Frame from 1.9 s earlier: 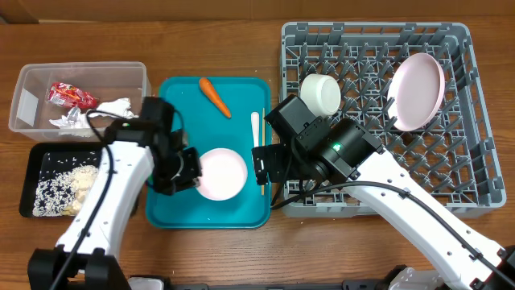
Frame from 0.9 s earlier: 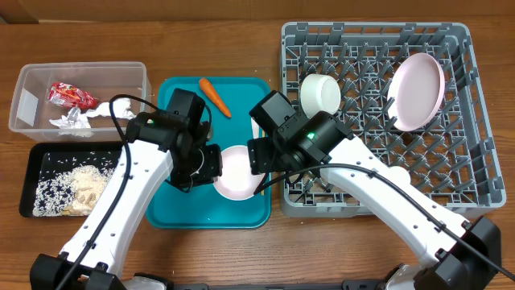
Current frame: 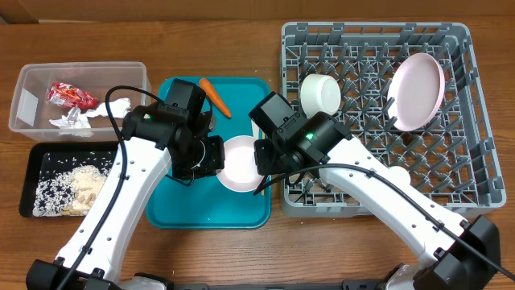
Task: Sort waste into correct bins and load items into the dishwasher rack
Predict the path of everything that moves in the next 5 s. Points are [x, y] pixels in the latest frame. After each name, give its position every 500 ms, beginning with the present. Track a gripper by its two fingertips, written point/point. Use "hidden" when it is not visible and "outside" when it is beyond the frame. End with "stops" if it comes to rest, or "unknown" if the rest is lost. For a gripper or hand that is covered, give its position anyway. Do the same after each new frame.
small pink bowl: [241, 164] [245, 160] [273, 149] [331, 128] [357, 124] [374, 125] [386, 126] [374, 129] [367, 130] [364, 131] [352, 136]
robot's left gripper: [218, 170]/[218, 170] [220, 171]/[237, 167] [214, 146]/[234, 141] [185, 145]/[224, 138] [176, 144]/[219, 137] stops
robot's right gripper: [268, 164]/[271, 163] [269, 162]/[269, 162] [294, 155]/[294, 155] [358, 141]/[358, 141] [410, 133]/[410, 134] [398, 136]/[398, 137] [409, 146]/[409, 146] [402, 150]/[403, 150] [386, 144]/[386, 144] [384, 145]/[384, 145] [374, 147]/[374, 147]

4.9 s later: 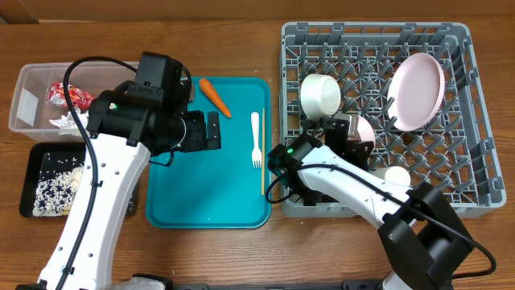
small pink bowl: [352, 135] [349, 137] [342, 146] [334, 157] [325, 165] [321, 168] stops
robot's left gripper: [175, 143]/[218, 136] [175, 143]/[218, 137] [175, 143]/[218, 137] [175, 143]/[218, 136] [175, 143]/[218, 137] [175, 143]/[218, 137] [175, 143]/[218, 136] [180, 109]/[218, 101] [206, 107]/[233, 91] [213, 110]/[236, 92] [205, 110]/[225, 93]
robot's right gripper: [374, 147]/[374, 147] [369, 150]/[372, 151] [359, 159]/[363, 159] [352, 170]/[369, 170] [321, 190]/[359, 189] [320, 187]/[369, 196] [325, 186]/[373, 189] [310, 191]/[358, 190] stops

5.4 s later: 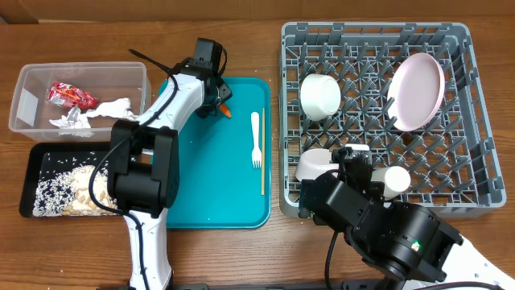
orange carrot: [214, 97] [210, 99] [181, 103] [153, 107] [89, 129] [66, 167] [69, 178] [76, 182] [84, 185] stops
robot's left gripper: [208, 106]/[220, 96] [211, 102]/[216, 99] [203, 100]/[209, 96] [151, 106]/[157, 102] [84, 131]/[90, 125] [60, 175]/[65, 169] [84, 193]/[87, 187] [88, 195]/[96, 180] [66, 161]/[76, 146] [161, 111]/[177, 103] [201, 112]/[219, 106]
robot's right gripper: [306, 189]/[354, 188] [306, 189]/[354, 188] [305, 188]/[353, 187] [304, 188]/[353, 187] [303, 187]/[351, 186] [302, 185]/[350, 185] [302, 185]/[350, 185] [300, 187]/[347, 186] [297, 187]/[344, 186] [294, 191]/[341, 189] [297, 201]/[318, 200]

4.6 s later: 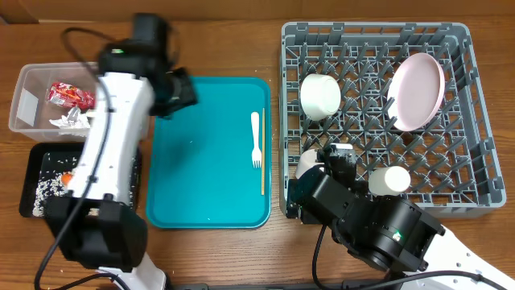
robot's left gripper: [180, 106]/[197, 99] [195, 114]/[213, 108] [155, 117]/[194, 104] stops
robot's right gripper: [292, 193]/[339, 191] [304, 200]/[306, 200] [242, 168]/[243, 168] [236, 148]/[249, 148] [236, 144]/[253, 143] [249, 128]/[264, 128] [247, 136]/[262, 135] [248, 139]/[263, 138] [248, 143]/[263, 141] [251, 143]/[261, 142] [253, 143]/[260, 142]

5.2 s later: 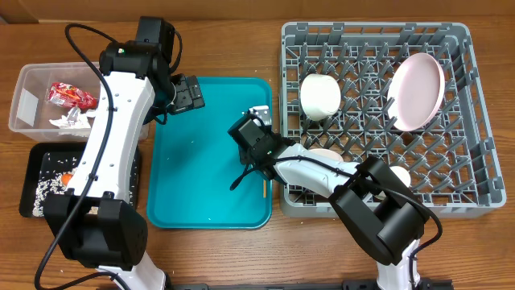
white plastic fork: hidden hidden hidden [245, 160] hidden hidden hidden hidden hidden [358, 138] [356, 137]
robot's right gripper: [253, 143]/[259, 142] [255, 148]/[258, 147] [246, 160]/[249, 159] [240, 159]/[243, 158] [263, 138]/[265, 138] [335, 114]/[336, 114] [382, 108]/[383, 108] [367, 124]/[368, 124] [354, 127]/[375, 128] [342, 113]/[364, 115] [255, 146]/[291, 144]

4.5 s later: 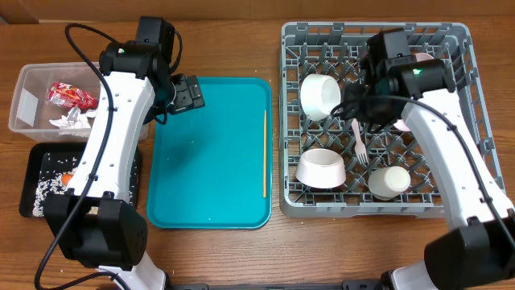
robot's right gripper: [342, 113]/[364, 115] [255, 146]/[291, 144] [246, 154]/[260, 154] [253, 156]/[267, 157] [247, 166]/[260, 165] [252, 164]/[264, 164] [252, 163]/[265, 162] [253, 161]/[266, 161] [256, 162]/[269, 162] [258, 163]/[267, 163] [260, 164]/[265, 164]

